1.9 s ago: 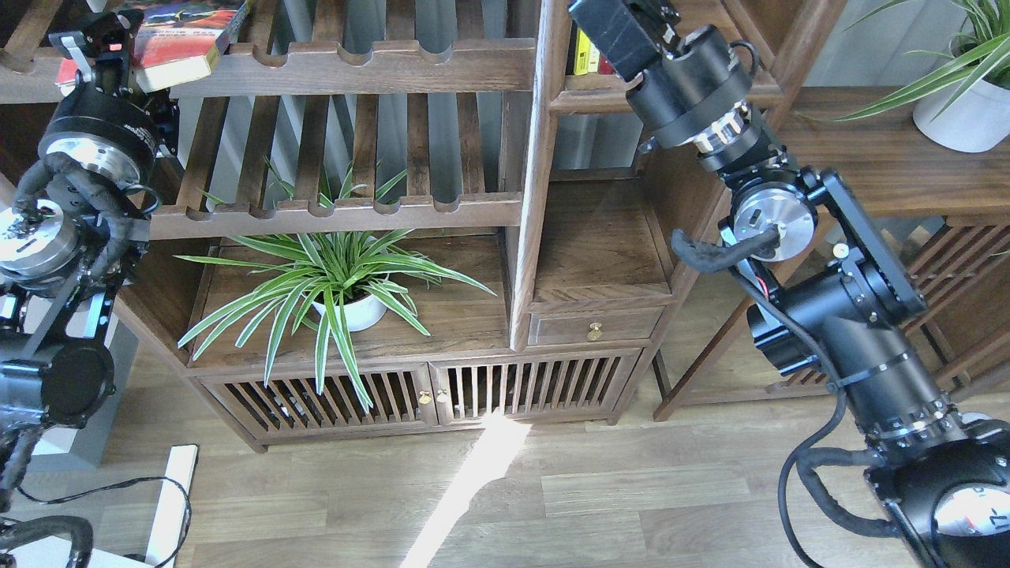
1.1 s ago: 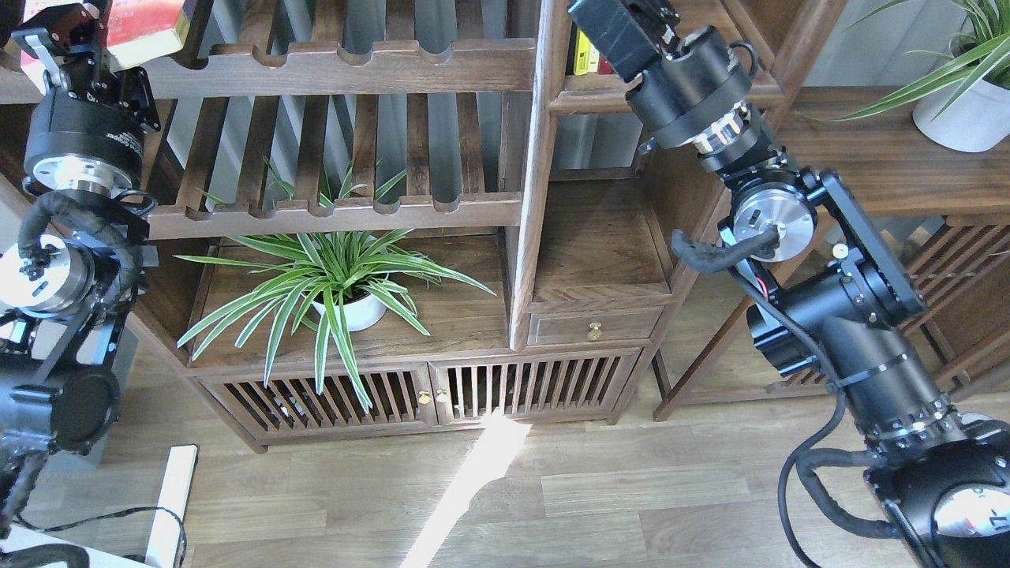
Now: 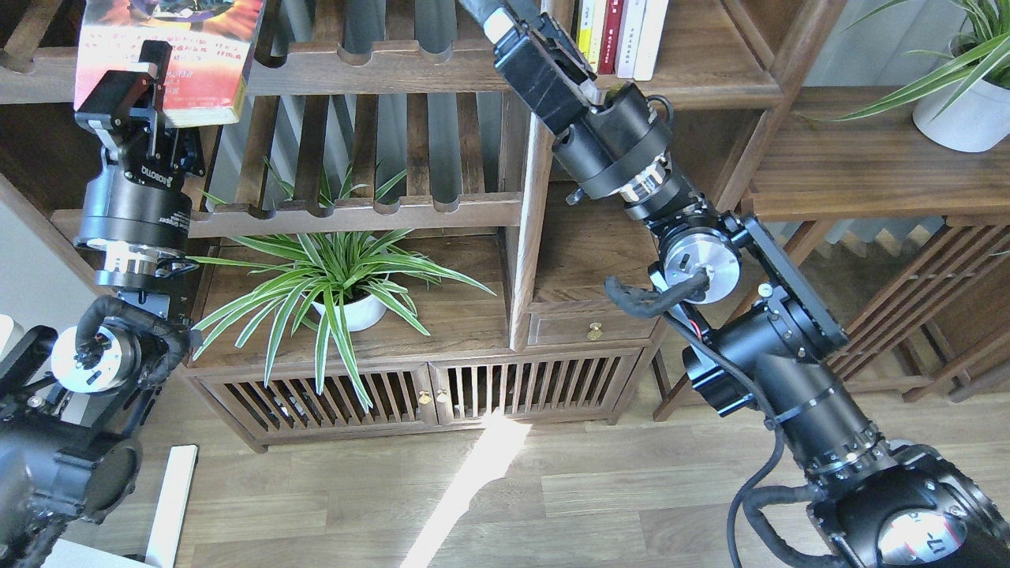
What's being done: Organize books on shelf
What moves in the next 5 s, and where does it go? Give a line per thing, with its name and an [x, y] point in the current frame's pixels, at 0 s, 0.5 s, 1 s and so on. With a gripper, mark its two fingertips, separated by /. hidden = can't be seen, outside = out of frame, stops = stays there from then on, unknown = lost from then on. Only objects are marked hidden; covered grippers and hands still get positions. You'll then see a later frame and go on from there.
red book with colorful cover: [170, 38] [198, 37] [235, 37] [278, 43] [309, 43] [348, 54] [391, 70] [402, 77] [418, 90] [416, 90] [398, 92]
robot's left gripper: [182, 41]/[183, 41] [219, 48]/[220, 48] [247, 40]/[249, 41] [294, 36]/[296, 36] [326, 23]/[328, 24] [367, 43]/[369, 44] [399, 75]/[400, 76] [404, 78]/[404, 78] [427, 100]/[427, 100] [428, 100]/[428, 100] [399, 97]/[399, 97]
robot's right gripper: outside/[452, 14] outside/[431, 42] outside/[424, 73] [491, 1]/[422, 87] [496, 20]/[430, 101] [496, 21]/[431, 102] [502, 9]/[435, 90] [504, 11]/[438, 90] outside/[437, 79] outside/[430, 81] [480, 14]/[418, 95]

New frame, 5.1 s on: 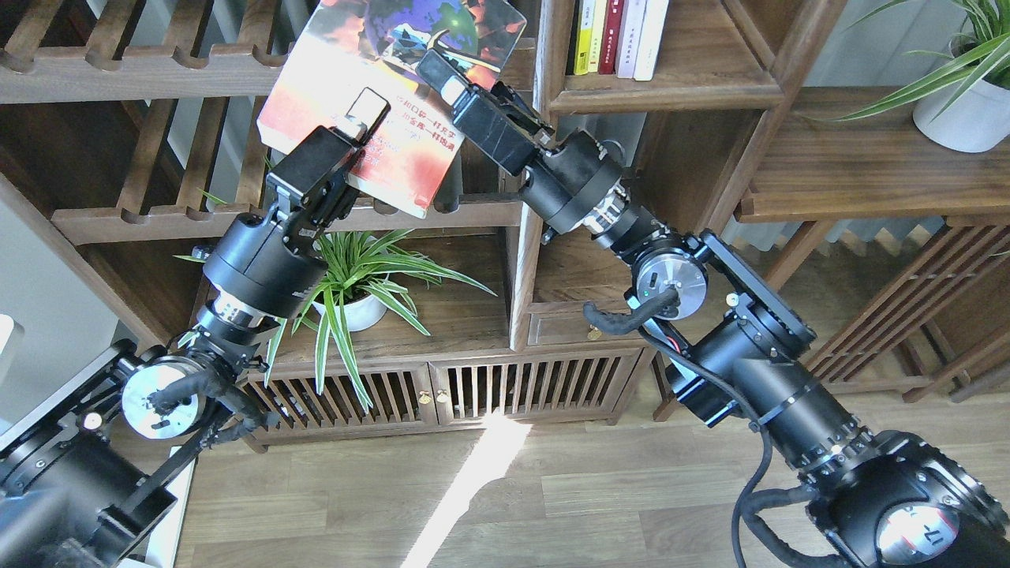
red book with colorful cover: [393, 93] [399, 90] [402, 86] [400, 82] [400, 84] [401, 87] [398, 90] [395, 92] [398, 95] [430, 94] [523, 89]
robot's left gripper: [402, 102]/[402, 102] [408, 98]/[408, 98] [409, 95]/[409, 95] [412, 89]/[412, 89] [424, 99]/[424, 99] [429, 104]/[429, 104] [403, 89]/[436, 115] [370, 82]/[443, 140] [327, 145]/[403, 201] [279, 171]/[356, 216] [264, 183]/[339, 224]
robot's right gripper: [481, 11]/[418, 92] [486, 4]/[421, 82] outside/[427, 50] [452, 9]/[404, 63] [435, 15]/[405, 48] [423, 33]/[419, 38] [422, 45]/[417, 49] [422, 43]/[417, 48] [422, 42]/[419, 45] [427, 54]/[424, 57] [553, 66]/[550, 69]

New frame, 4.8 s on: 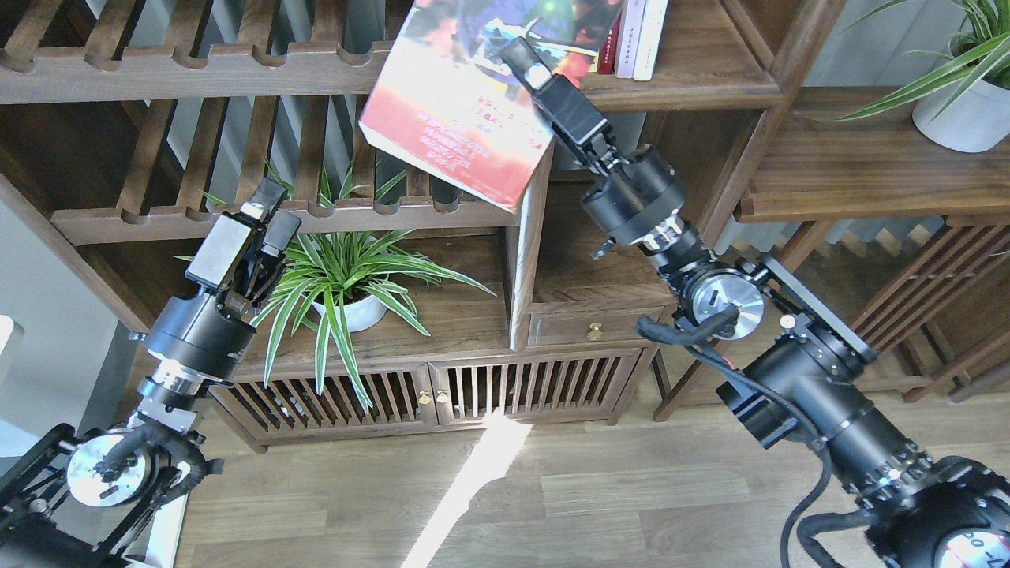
red book with colorful cover: [494, 85] [590, 97] [705, 80] [732, 53] [742, 16] [761, 8] [747, 4] [739, 2] [715, 2] [728, 0] [728, 0]
robot's left gripper: [265, 179]/[341, 221] [261, 190]/[335, 230] [262, 193]/[335, 233] [267, 198]/[339, 238] [270, 200]/[342, 241] [272, 207]/[343, 247] [273, 209]/[344, 248] [273, 209]/[344, 248] [272, 211]/[343, 250] [273, 217]/[343, 256] [273, 219]/[343, 258]
robot's right gripper: [512, 46]/[509, 49] [612, 77]/[609, 80] [730, 62]/[727, 65] [758, 18]/[756, 21] outside outside outside outside outside outside outside

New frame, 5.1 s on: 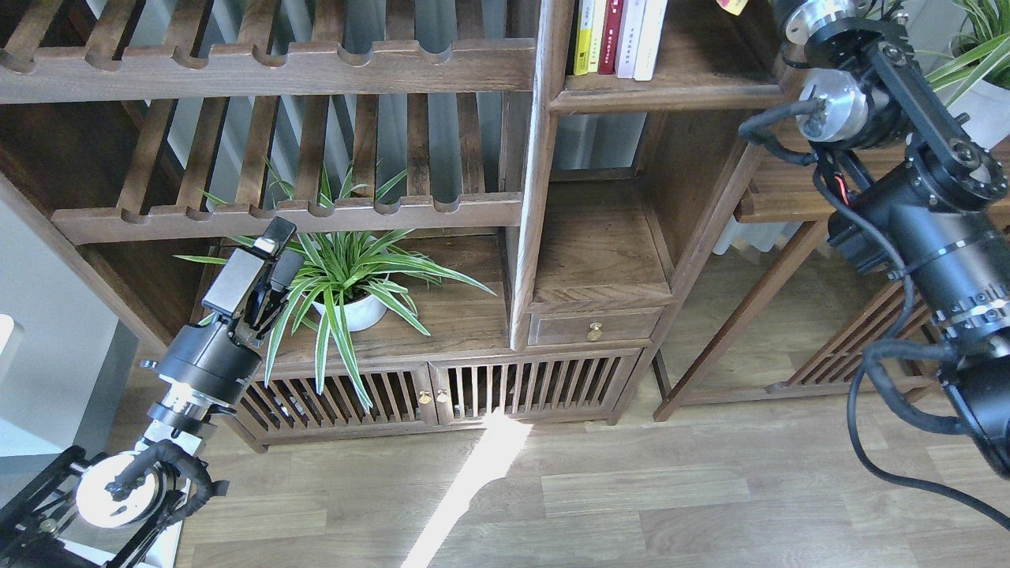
red book with colorful cover: [728, 0] [705, 0] [698, 2] [694, 3] [691, 9] [690, 13] [683, 16] [678, 19] [669, 19] [675, 17] [686, 16]
robot's left gripper: [274, 219]/[344, 258] [274, 219]/[344, 258] [272, 223]/[342, 261] [267, 223]/[338, 260] [266, 222]/[337, 260] [261, 224]/[332, 261] [258, 231]/[331, 268] [262, 239]/[333, 276] stops

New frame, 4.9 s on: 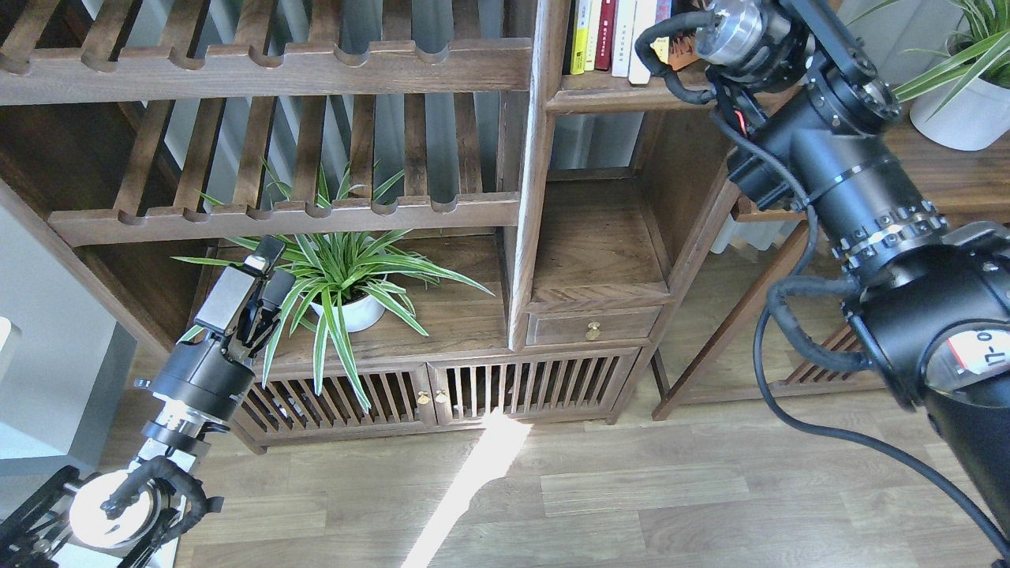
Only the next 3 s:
robot's left gripper: [264, 239]/[337, 276] [263, 225]/[337, 263] [259, 156]/[337, 197] [243, 110]/[326, 152] [239, 53]/[328, 100] outside/[373, 14] outside
robot's right gripper: outside outside outside outside outside outside outside/[536, 23]

